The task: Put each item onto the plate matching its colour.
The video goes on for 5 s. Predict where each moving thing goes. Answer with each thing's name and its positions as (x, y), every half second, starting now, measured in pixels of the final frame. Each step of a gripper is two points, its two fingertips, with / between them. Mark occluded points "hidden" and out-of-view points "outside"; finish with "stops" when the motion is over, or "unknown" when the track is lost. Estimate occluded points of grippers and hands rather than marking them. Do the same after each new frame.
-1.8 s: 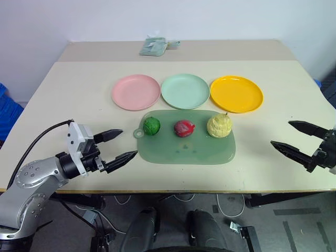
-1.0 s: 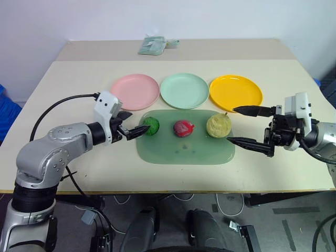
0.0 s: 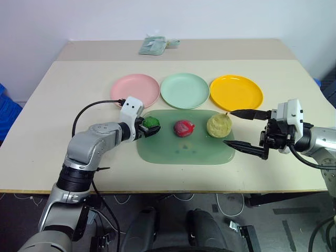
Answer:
green lime: (151, 125) (160, 107) (171, 85) (173, 93) (170, 96) (173, 96) (177, 95) stops
left gripper: (148, 119)/(161, 127) (155, 102)/(168, 108) (165, 81)/(178, 86) (167, 87)/(181, 90) (174, 74)/(192, 82) (177, 90)/(191, 102) (178, 114)/(188, 131) (187, 117)/(194, 129) (172, 101)/(182, 109) (177, 115)/(188, 131) (183, 117)/(195, 131)
right gripper: (229, 113)/(223, 141) (232, 101)/(220, 127) (235, 86)/(217, 108) (241, 76)/(218, 92) (241, 79)/(217, 95) (249, 101)/(226, 117) (259, 127)/(237, 144) (262, 135)/(240, 151) (260, 133)/(239, 150) (253, 128)/(233, 145) (255, 131)/(234, 148)

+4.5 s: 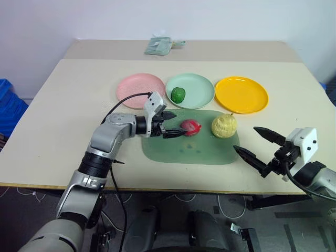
green lime: (177, 95) (177, 95) (178, 95) (178, 95) (177, 95) (176, 95) (175, 95) (174, 95) (173, 95) stops
red pomegranate: (190, 128) (189, 126) (161, 99) (138, 85) (134, 89) (133, 95) (131, 98) (129, 98) (127, 97) stops
yellow pear: (224, 126) (224, 126) (224, 126) (224, 126) (224, 126) (223, 126) (221, 125) (220, 125) (218, 122) (221, 98) (226, 96)
left gripper: (177, 115)/(188, 131) (183, 117)/(195, 131) (154, 95)/(169, 102) (129, 83)/(147, 86) (126, 86)/(143, 89) (123, 86)/(143, 89) (129, 93)/(149, 103) (140, 109)/(155, 129) (145, 125)/(156, 152) (146, 126)/(156, 153) (144, 119)/(158, 142)
right gripper: (253, 128)/(233, 145) (255, 131)/(234, 148) (256, 131)/(234, 149) (248, 121)/(228, 140) (237, 105)/(217, 126) (232, 98)/(212, 119) (227, 99)/(209, 116) (224, 107)/(208, 121) (223, 110)/(207, 123) (229, 85)/(211, 97) (242, 67)/(222, 79)

